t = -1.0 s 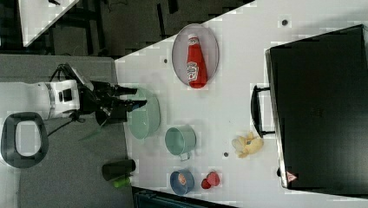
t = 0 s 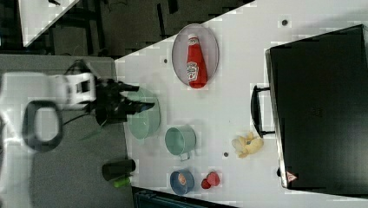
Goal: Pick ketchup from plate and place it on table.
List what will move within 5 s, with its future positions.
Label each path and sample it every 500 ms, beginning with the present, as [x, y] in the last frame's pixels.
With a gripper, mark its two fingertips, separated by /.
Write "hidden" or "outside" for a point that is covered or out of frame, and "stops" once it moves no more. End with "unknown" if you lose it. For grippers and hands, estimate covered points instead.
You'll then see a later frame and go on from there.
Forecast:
red ketchup bottle: [196, 62] [196, 62] [196, 62] [196, 57] [194, 50] [192, 45] [173, 45] [151, 45] [154, 60] [177, 78] [202, 93]
black robot gripper: [139, 88]/[155, 105] [160, 84]/[175, 92] [182, 79]/[195, 80] [196, 72]/[206, 69] [203, 63]/[210, 61] [200, 59]/[207, 57] [182, 60]/[189, 59] [162, 62]/[170, 61] [165, 81]/[173, 80] [184, 98]/[192, 98] [206, 111]/[214, 112]

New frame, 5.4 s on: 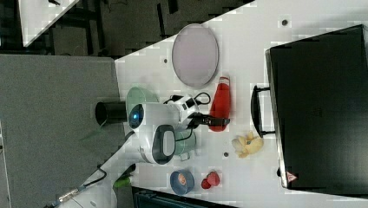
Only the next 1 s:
black robot gripper: [221, 121]/[229, 122] [186, 100]/[197, 107] [150, 79]/[165, 93]

